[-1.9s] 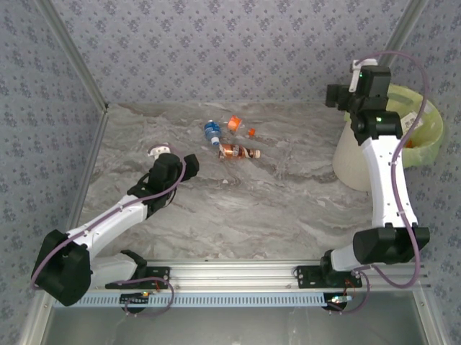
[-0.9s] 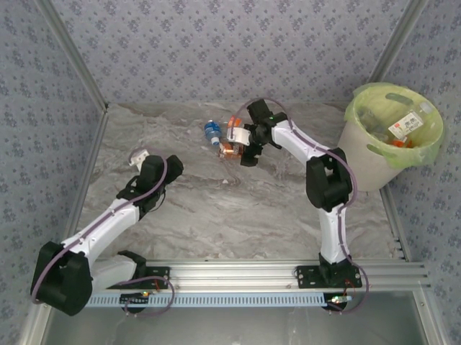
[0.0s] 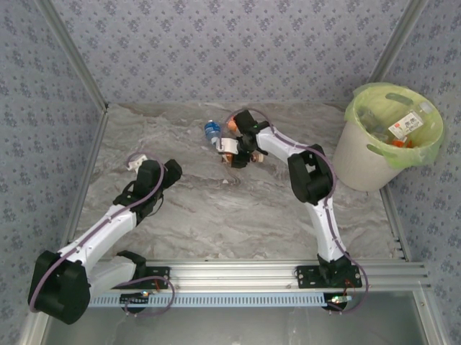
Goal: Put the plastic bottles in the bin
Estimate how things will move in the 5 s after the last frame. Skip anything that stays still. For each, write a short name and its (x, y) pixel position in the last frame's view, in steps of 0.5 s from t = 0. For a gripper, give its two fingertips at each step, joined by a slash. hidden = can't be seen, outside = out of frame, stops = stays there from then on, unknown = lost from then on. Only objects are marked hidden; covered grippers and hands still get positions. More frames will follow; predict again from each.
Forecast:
brown-labelled bottle: (241, 156) (263, 147) (334, 110) (363, 105) (378, 101) (375, 100) (372, 100) stops
clear bottle with blue label: (212, 131) (212, 131) (212, 131) (212, 131) (212, 131) (211, 131) (211, 131) (217, 132) (231, 136) (246, 139) (253, 135)
robot's left gripper: (153, 180)/(173, 165) (160, 180)/(180, 166) (172, 171)/(190, 158) (177, 166)/(195, 153) (181, 159)/(200, 146) (195, 139)/(216, 131) (203, 134)/(221, 131) (202, 142)/(215, 141) (220, 142)/(231, 144) (242, 145)/(250, 152) (249, 139)/(256, 146)
robot's right gripper: (233, 164)/(233, 152) (249, 147)/(253, 133) (325, 105)/(341, 99) (380, 85)/(390, 95) (383, 78)/(398, 100) (348, 85)/(376, 101) (293, 105)/(322, 108) (283, 118)/(310, 121) (274, 116)/(296, 124) (256, 113)/(273, 121) (250, 117)/(262, 123)

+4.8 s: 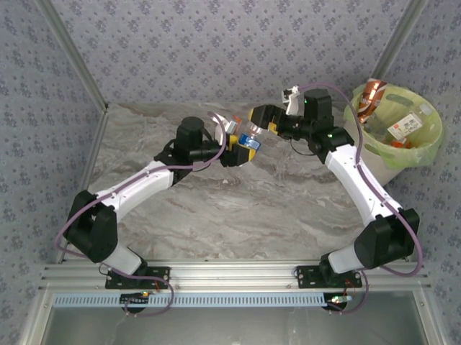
clear bottle with blue label: (251, 138) (263, 133) (305, 128) (378, 122) (393, 129) stops
clear bottle with orange label and cap: (237, 126) (237, 126) (237, 126) (237, 126) (237, 126) (237, 126) (237, 126) (236, 126) (233, 127) (230, 128) (244, 135)
robot's left gripper: (247, 144)/(254, 151) (250, 139)/(258, 146) (234, 140)/(250, 151) (226, 143)/(243, 153) (223, 146)/(242, 155) (201, 142)/(224, 143) (163, 160)/(185, 149) (150, 171)/(172, 158) (147, 175)/(168, 161) stops
robot's right gripper: (249, 116)/(265, 124) (251, 117)/(261, 121) (338, 96)/(351, 104) (407, 101)/(418, 117) (410, 110)/(429, 137) (343, 93)/(373, 106) (252, 116)/(275, 113) (238, 124)/(255, 117) (229, 134)/(244, 126) (231, 135)/(239, 129) (243, 137)/(252, 132)

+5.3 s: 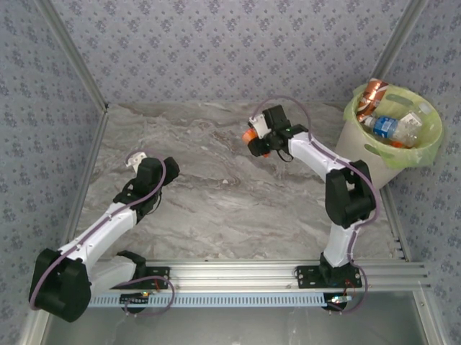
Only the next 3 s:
clear bottle with blue label: (393, 129) (393, 129) (391, 131) (387, 134) stops
clear bottle with orange label and cap: (253, 139) (329, 109) (372, 101) (369, 116) stops
robot's left gripper: (148, 176)/(169, 162) (153, 176)/(174, 163) (157, 175)/(178, 161) (155, 173)/(176, 160) (99, 174)/(124, 159) (118, 176)/(143, 169) (125, 170)/(149, 165)
robot's right gripper: (253, 147)/(262, 141) (280, 129)/(292, 125) (374, 93)/(398, 105) (352, 101)/(383, 112) (309, 164)/(334, 163) (303, 168)/(326, 167) (298, 171)/(322, 169)

